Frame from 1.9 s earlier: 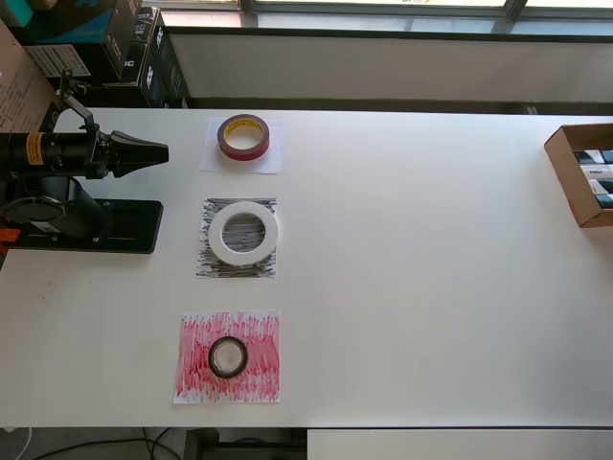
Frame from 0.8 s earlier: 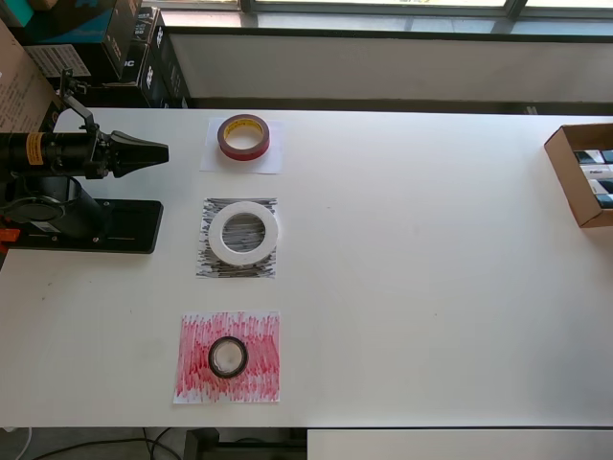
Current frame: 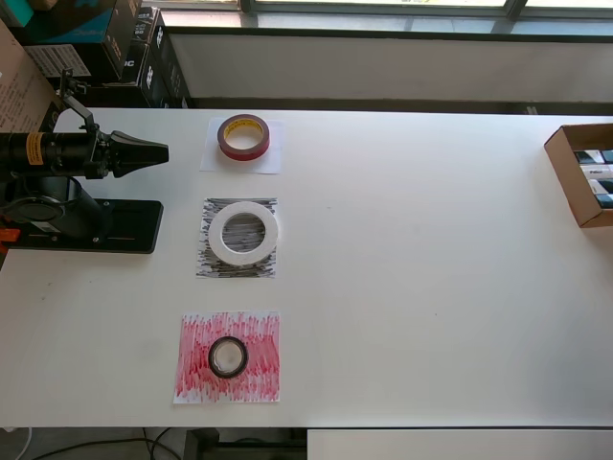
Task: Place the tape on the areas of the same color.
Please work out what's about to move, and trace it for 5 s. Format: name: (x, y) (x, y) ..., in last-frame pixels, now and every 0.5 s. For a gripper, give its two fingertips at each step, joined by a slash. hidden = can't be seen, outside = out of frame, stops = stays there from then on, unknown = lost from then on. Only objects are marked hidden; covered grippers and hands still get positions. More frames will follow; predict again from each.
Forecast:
robot's right gripper: (167, 152)/(167, 153) (167, 152)/(167, 153) (167, 152)/(167, 153) (167, 152)/(167, 153) (162, 136)/(162, 136) (170, 61)/(171, 62) outside outside (255, 35)/(256, 36) (240, 108)/(240, 109) (236, 128)/(236, 129)

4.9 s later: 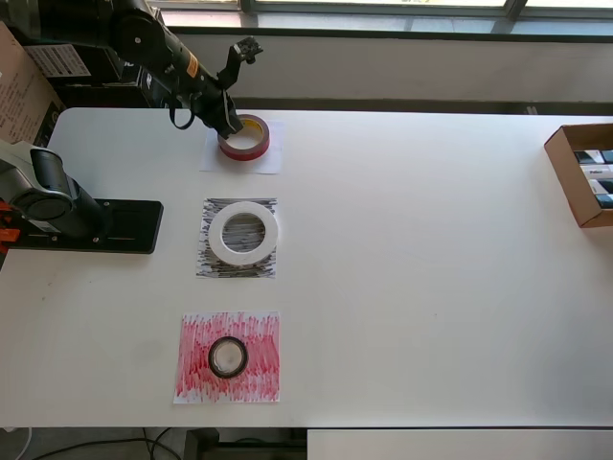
red tape roll: (243, 137) (243, 137) (243, 137) (243, 137) (243, 137) (243, 137) (243, 138) (241, 139) (243, 135) (285, 122) (336, 167)
robot's right gripper: (237, 125)/(237, 126) (241, 144)/(241, 145) (252, 145)/(253, 146) (247, 140)/(250, 146) (244, 140)/(248, 148) (242, 144)/(246, 153) (245, 147)/(248, 155) (244, 152)/(246, 157) (249, 147)/(250, 150) (285, 131)/(286, 135) (341, 182)/(341, 187)

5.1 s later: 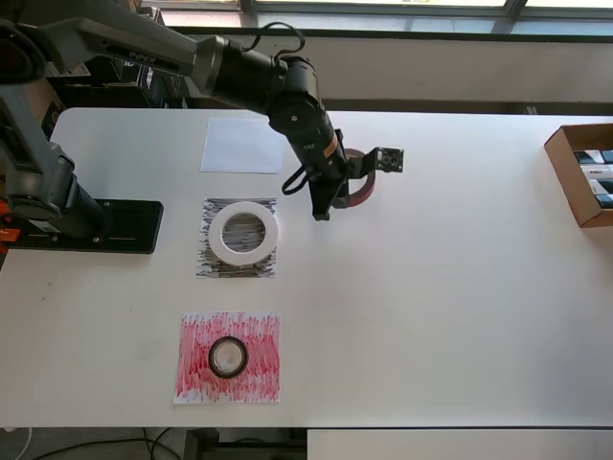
red tape roll: (347, 178) (342, 209) (339, 231) (340, 245) (330, 240) stops
robot's right gripper: (342, 197)/(342, 202) (336, 226)/(335, 231) (331, 254)/(329, 259) (333, 250)/(331, 258) (335, 250)/(332, 261) (325, 203)/(325, 214) (281, 194)/(282, 204) (249, 237)/(250, 248) (238, 240)/(240, 251) (232, 247)/(233, 257) (232, 248)/(233, 259)

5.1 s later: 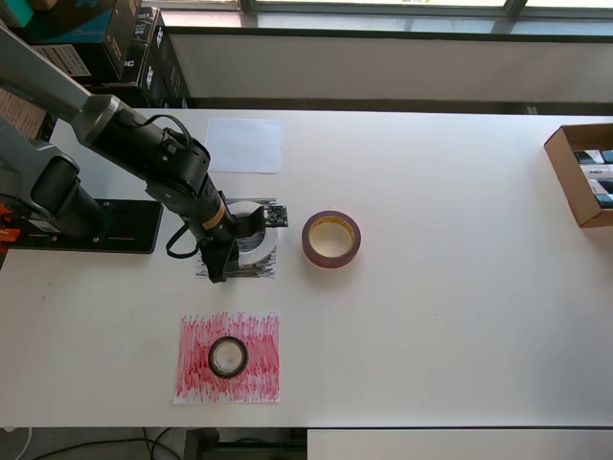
robot's right gripper: (233, 248)/(234, 259) (234, 250)/(235, 260) (231, 250)/(232, 261) (231, 251)/(233, 261) (253, 249)/(255, 260) (247, 254)/(247, 266) (247, 254)/(248, 266) (248, 245)/(250, 263) (243, 248)/(245, 265) stops

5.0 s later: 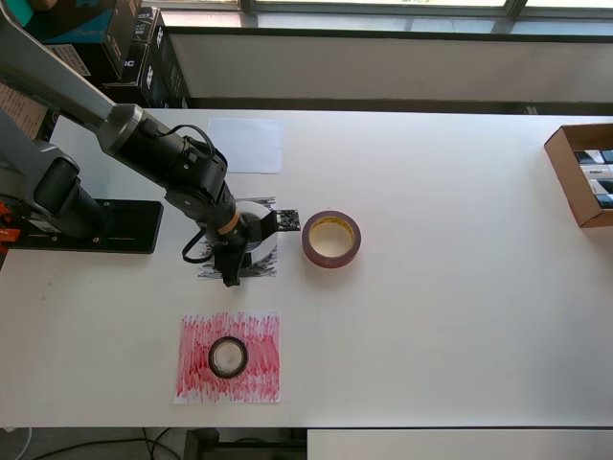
white tape roll: (244, 233) (243, 233) (247, 234) (269, 204) (275, 136) (263, 133) (251, 135) (243, 141) stops
robot's right gripper: (242, 251)/(244, 265) (240, 253)/(242, 267) (242, 255)/(243, 264) (288, 231)/(290, 240) (285, 150)/(289, 156) (245, 138)/(250, 143) (254, 145)/(259, 151) (252, 153)/(257, 159) (256, 153)/(260, 158) (254, 151)/(261, 159) (255, 142)/(263, 151)

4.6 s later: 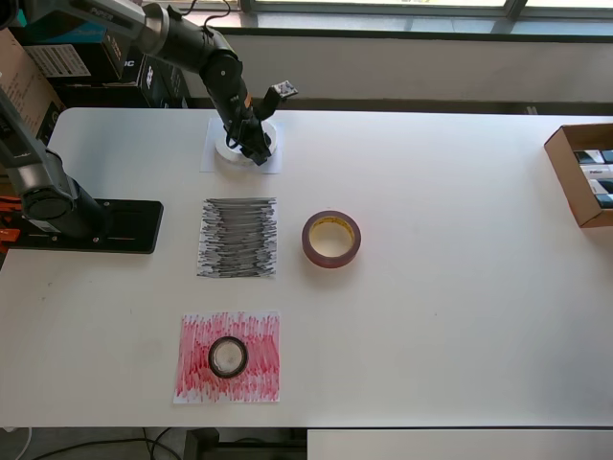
robot's right gripper: (253, 149)/(261, 157) (255, 142)/(263, 151) (254, 148)/(263, 157) (250, 150)/(258, 157) (253, 153)/(258, 158) (254, 141)/(259, 146) (248, 140)/(258, 148) (250, 135)/(261, 144) (288, 144)/(297, 157) (291, 228)/(292, 246) (304, 294)/(301, 315)

